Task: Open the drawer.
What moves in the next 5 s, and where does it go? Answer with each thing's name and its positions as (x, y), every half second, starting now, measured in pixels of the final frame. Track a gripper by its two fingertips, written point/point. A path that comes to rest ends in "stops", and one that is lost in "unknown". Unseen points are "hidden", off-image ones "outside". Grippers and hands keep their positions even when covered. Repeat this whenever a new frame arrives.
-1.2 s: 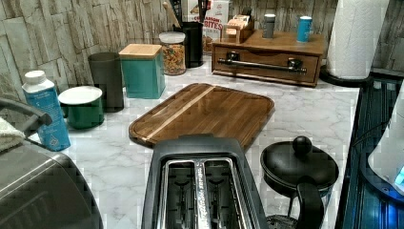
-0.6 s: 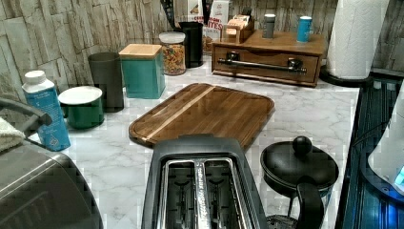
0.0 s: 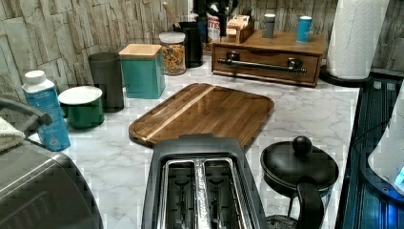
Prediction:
wooden drawer with metal handle: (269, 58) (269, 58) (269, 58) (269, 58) (269, 58) (269, 58) (269, 58) (269, 58) (267, 62) (261, 71) (258, 77)
black robot gripper: (204, 38)/(223, 34) (228, 42)/(240, 35) (234, 46)/(244, 38) (240, 50)/(248, 40) (235, 62)/(244, 50) (241, 71)/(248, 58) (246, 80)/(252, 66) (245, 84)/(252, 69) (238, 89)/(246, 74) (227, 101)/(236, 84) (220, 108)/(230, 91)

